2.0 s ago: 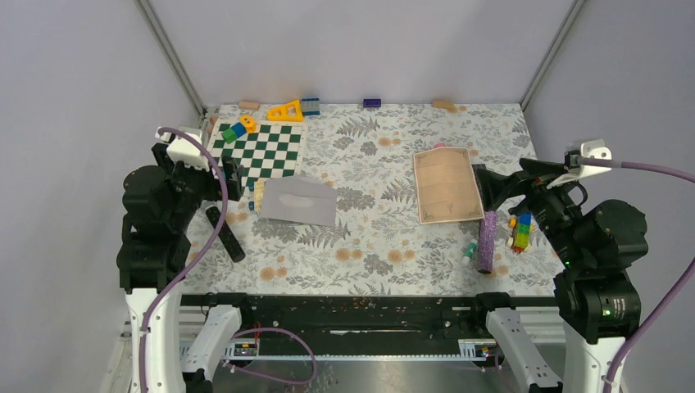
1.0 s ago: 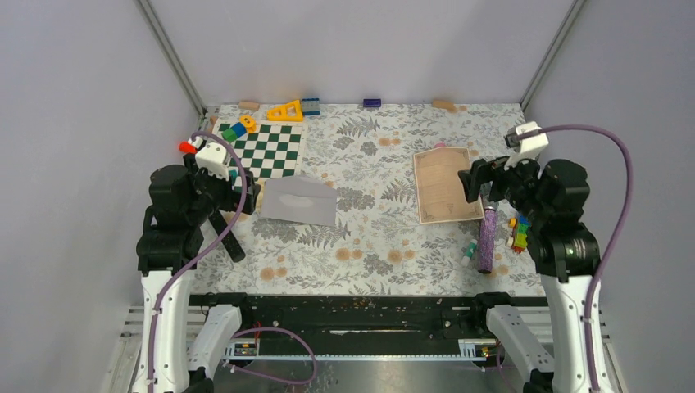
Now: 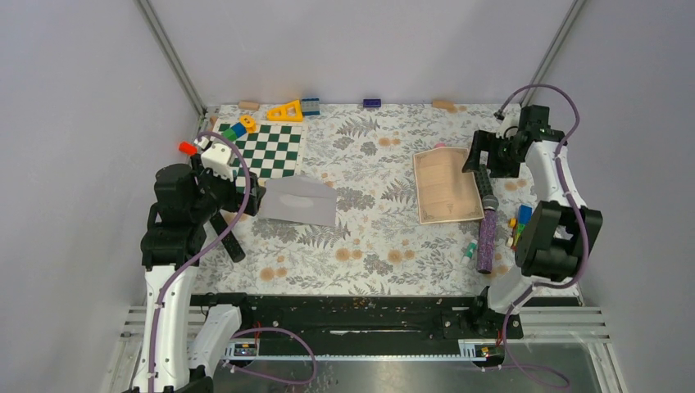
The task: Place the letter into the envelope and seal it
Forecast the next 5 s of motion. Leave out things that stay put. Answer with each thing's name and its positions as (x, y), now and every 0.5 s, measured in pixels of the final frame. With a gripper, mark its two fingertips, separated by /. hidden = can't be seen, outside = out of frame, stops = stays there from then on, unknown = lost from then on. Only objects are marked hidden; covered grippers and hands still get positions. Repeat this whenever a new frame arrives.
tan and cream paper letter: (447, 186) (447, 186) (447, 186) (447, 186) (447, 186) (447, 186) (442, 185) (431, 182) stops
robot's left gripper: (231, 176)/(265, 187) (233, 176)/(266, 188) (234, 176)/(267, 188) (234, 176)/(267, 188) (234, 176)/(267, 188) (234, 176)/(267, 188) (235, 177)/(267, 189) (235, 177)/(268, 189) (237, 177)/(269, 189) (302, 162)/(328, 176) (361, 168)/(386, 179)
robot's right gripper: (463, 170)/(489, 175) (468, 179)/(491, 187) (464, 181)/(487, 189) (462, 181)/(483, 190) (459, 179)/(478, 189) (457, 180)/(475, 190) (460, 182)/(471, 188) (462, 183)/(463, 184) (457, 179)/(467, 186) (455, 185)/(467, 193) (452, 188)/(460, 195)

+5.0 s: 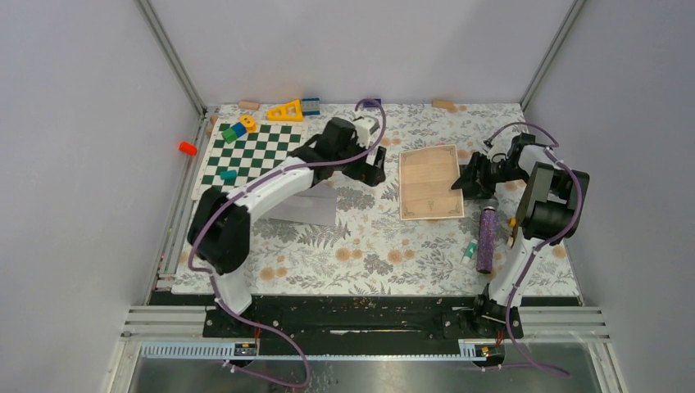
tan and cream paper letter: (431, 182) (430, 183) (429, 179) (443, 155) (429, 141) (423, 153) (415, 161) (413, 162) (417, 163) stops
robot's left gripper: (359, 166)/(384, 177) (384, 179)/(408, 189) (383, 190)/(407, 198) (369, 164)/(386, 173) (375, 168)/(385, 173) (390, 162)/(391, 164) (400, 155)/(394, 159) (388, 156)/(383, 165) (381, 159)/(389, 178) (382, 171)/(391, 193) (384, 173)/(389, 184)
robot's right gripper: (452, 188)/(461, 196) (452, 189)/(456, 193) (451, 188)/(451, 188) (449, 154)/(449, 154) (444, 160)/(444, 160) (441, 165)/(441, 165) (433, 169)/(433, 169) (438, 159)/(438, 159) stops

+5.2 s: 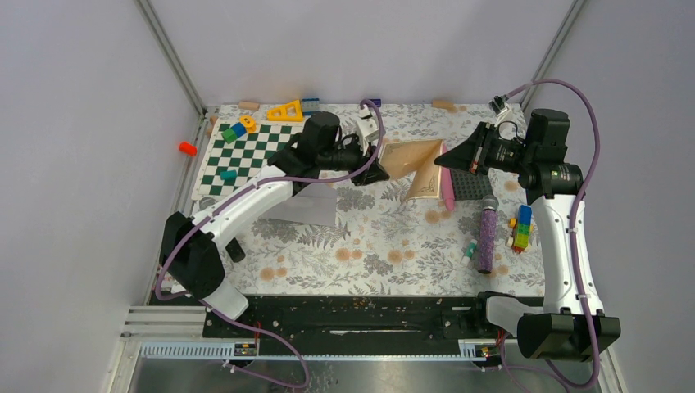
tan and cream paper letter: (417, 165) (410, 167) (403, 168) (400, 172) (402, 175) (397, 172) (393, 170) (393, 170) (394, 167) (397, 182) (395, 227)
robot's left gripper: (387, 171)/(390, 176) (390, 178)/(390, 179) (390, 186)/(391, 187) (390, 192)/(390, 192) (388, 190)/(388, 191) (385, 189)/(385, 190) (381, 187)/(381, 188) (381, 188)/(381, 188) (380, 177)/(376, 195) (306, 141)/(318, 161) (337, 161)/(343, 200)
robot's right gripper: (436, 160)/(436, 160) (431, 156)/(439, 162) (421, 160)/(425, 163) (407, 164)/(410, 166) (404, 173)/(405, 170) (410, 179)/(413, 168) (428, 176)/(436, 161) (414, 184)/(416, 171) (412, 186)/(412, 186) (423, 187)/(423, 187) (415, 241)/(415, 241)

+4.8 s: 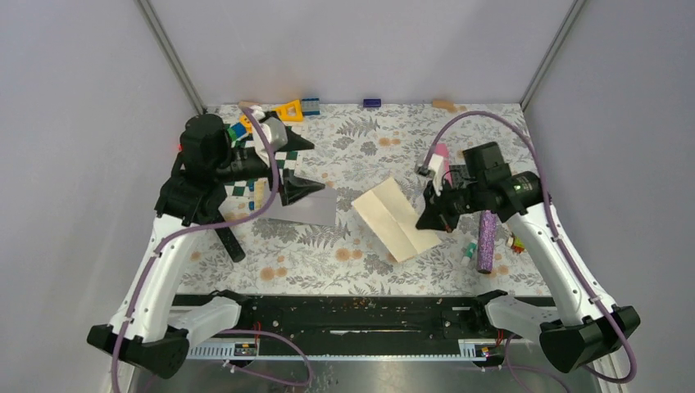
tan and cream paper letter: (395, 220) (393, 241) (391, 244) stops
robot's left gripper: (316, 145)/(326, 183) (356, 176)/(360, 208) (377, 202)/(373, 232) (391, 217)/(389, 233) (394, 218)/(393, 226) (392, 220)/(392, 220) stops
robot's right gripper: (417, 226)/(417, 226) (419, 249)/(419, 249) (414, 245)/(414, 245) (413, 250)/(413, 250) (413, 249)/(413, 249) (413, 246)/(413, 246) (408, 248)/(413, 225) (394, 231)/(397, 216) (392, 224)/(392, 224) (394, 231)/(394, 228) (395, 232)/(395, 232)

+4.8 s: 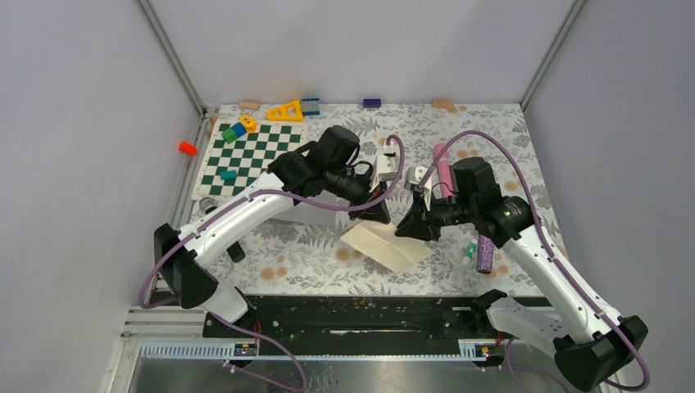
tan and cream paper letter: (387, 245) (384, 246) (382, 246) (380, 245) (377, 240) (375, 235) (374, 228) (370, 227) (372, 232) (380, 238) (392, 240)
robot's left gripper: (390, 220)/(390, 221) (387, 218)/(387, 218) (384, 215)/(384, 216) (382, 212)/(382, 213) (379, 210)/(379, 210) (377, 208)/(377, 208) (376, 207)/(376, 207) (378, 210)/(378, 211) (380, 214)/(380, 214) (380, 214)/(380, 215) (373, 181)/(376, 215)
robot's right gripper: (395, 233)/(395, 230) (397, 235)/(397, 235) (400, 239)/(400, 239) (405, 247)/(405, 243) (409, 253)/(410, 249) (413, 259)/(415, 247) (410, 263)/(416, 231) (395, 240)/(403, 210) (395, 245)/(397, 220) (398, 239)/(398, 239) (398, 239)/(398, 239)

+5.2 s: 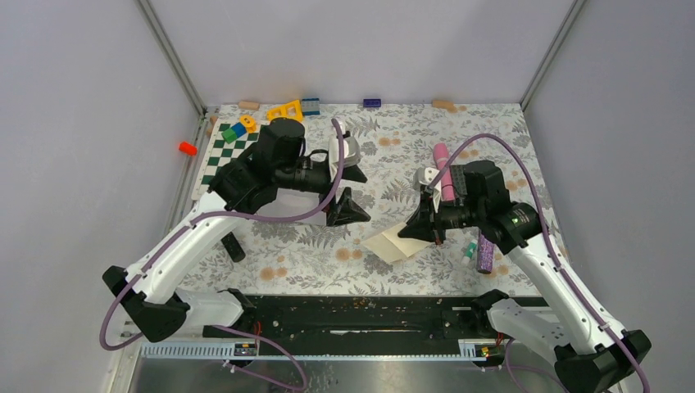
robot's left gripper: (368, 181)/(372, 217) (384, 210)/(384, 242) (387, 225)/(386, 234) (386, 229)/(386, 230) (387, 242)/(386, 243) (385, 248)/(385, 249) (384, 247)/(384, 248) (389, 227)/(385, 256) (393, 238)/(393, 239) (390, 233)/(390, 239) (384, 233)/(384, 234)
robot's right gripper: (398, 233)/(398, 233) (400, 227)/(400, 227) (403, 225)/(403, 225) (403, 237)/(407, 212) (406, 238)/(413, 205) (404, 249)/(405, 220) (404, 239)/(404, 239) (405, 238)/(405, 238) stops

